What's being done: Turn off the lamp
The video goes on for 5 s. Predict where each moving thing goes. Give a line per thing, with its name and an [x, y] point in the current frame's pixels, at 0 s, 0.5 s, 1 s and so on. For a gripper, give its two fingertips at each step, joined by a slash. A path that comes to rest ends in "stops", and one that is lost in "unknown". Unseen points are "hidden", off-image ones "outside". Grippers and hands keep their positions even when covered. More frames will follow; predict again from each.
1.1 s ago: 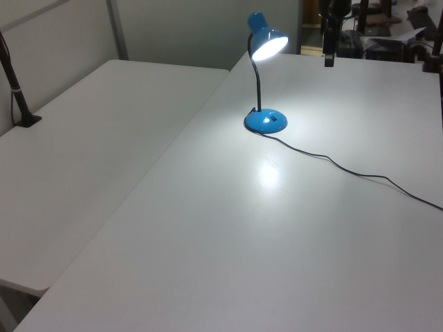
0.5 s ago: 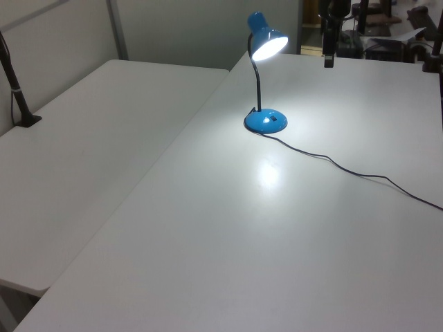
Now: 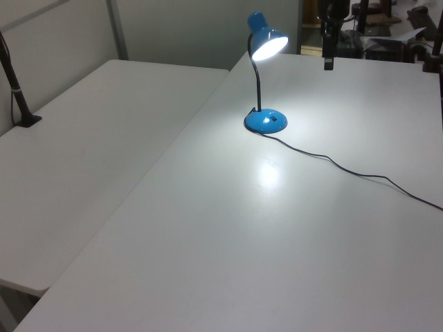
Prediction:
gripper: [332, 56]/[329, 69] [328, 66]/[328, 66] [307, 75]/[307, 75] [283, 95]/[283, 95] [284, 112]/[284, 112] [280, 114]/[280, 115] [277, 116]/[277, 116] [275, 119]/[275, 120] [274, 119]/[274, 119] [274, 120]/[274, 120] [277, 115]/[277, 115]

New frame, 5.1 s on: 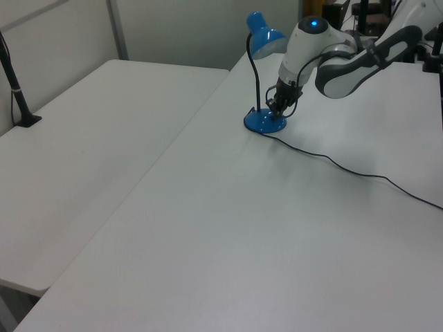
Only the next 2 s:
gripper: [277, 116]/[277, 116] [285, 127]/[285, 127] [311, 98]/[310, 98] [333, 69]/[333, 69] [335, 54]/[331, 66]

